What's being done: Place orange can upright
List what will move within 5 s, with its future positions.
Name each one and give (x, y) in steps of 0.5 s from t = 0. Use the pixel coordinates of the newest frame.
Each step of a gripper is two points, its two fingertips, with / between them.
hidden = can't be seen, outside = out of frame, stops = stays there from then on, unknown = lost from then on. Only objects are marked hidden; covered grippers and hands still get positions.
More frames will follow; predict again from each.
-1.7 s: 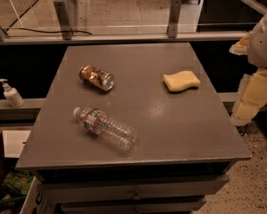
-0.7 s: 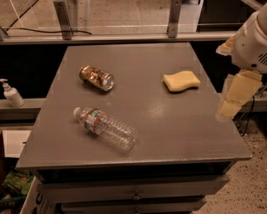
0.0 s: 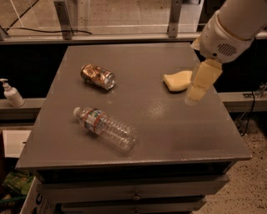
robot gripper: (189, 103)/(192, 46) (164, 97)/(170, 46) (138, 92)/(148, 45) (115, 88)/(128, 45) (101, 85)/(113, 44) (89, 86)/(103, 48) (83, 88)/(96, 52) (79, 91)/(93, 56) (77, 96)/(90, 61) (81, 93)/(90, 68) (82, 91)/(88, 70)

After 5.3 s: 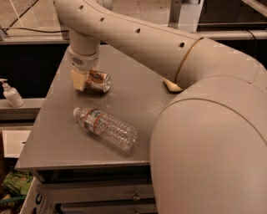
orange can: (92, 80) (94, 73) (98, 66) (101, 62) (102, 60) (101, 58) (103, 59) (103, 66) (105, 75) (106, 77) (107, 77)
robot gripper: (80, 90)/(87, 70) (81, 81)/(88, 62) (83, 70)/(89, 53) (86, 63)/(92, 48) (87, 58)/(93, 46) (86, 56)/(93, 44) (88, 56)/(95, 44) (89, 63)/(96, 50) (91, 73)/(98, 60) (93, 75)/(100, 62) (93, 75)/(101, 63)

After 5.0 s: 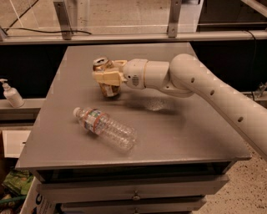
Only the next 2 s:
robot gripper: (93, 75)/(101, 63) (93, 75)/(101, 62) (93, 78)/(102, 56) (105, 82)/(128, 59) (119, 84)/(147, 54)

